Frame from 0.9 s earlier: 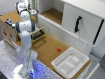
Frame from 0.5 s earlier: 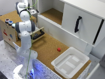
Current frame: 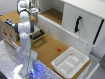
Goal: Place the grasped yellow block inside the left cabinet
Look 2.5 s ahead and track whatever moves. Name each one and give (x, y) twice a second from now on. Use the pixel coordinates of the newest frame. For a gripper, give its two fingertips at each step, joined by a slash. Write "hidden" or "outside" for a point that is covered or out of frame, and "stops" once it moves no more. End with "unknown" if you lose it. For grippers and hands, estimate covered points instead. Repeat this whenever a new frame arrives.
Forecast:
yellow block: hidden (36, 17) (42, 17) (48, 17) (52, 17) (53, 18)
gripper: (30, 16)/(28, 16) (37, 16)/(35, 16) (43, 15)/(41, 15) (48, 15)/(47, 15) (53, 15)/(52, 14) (55, 16)/(53, 15)

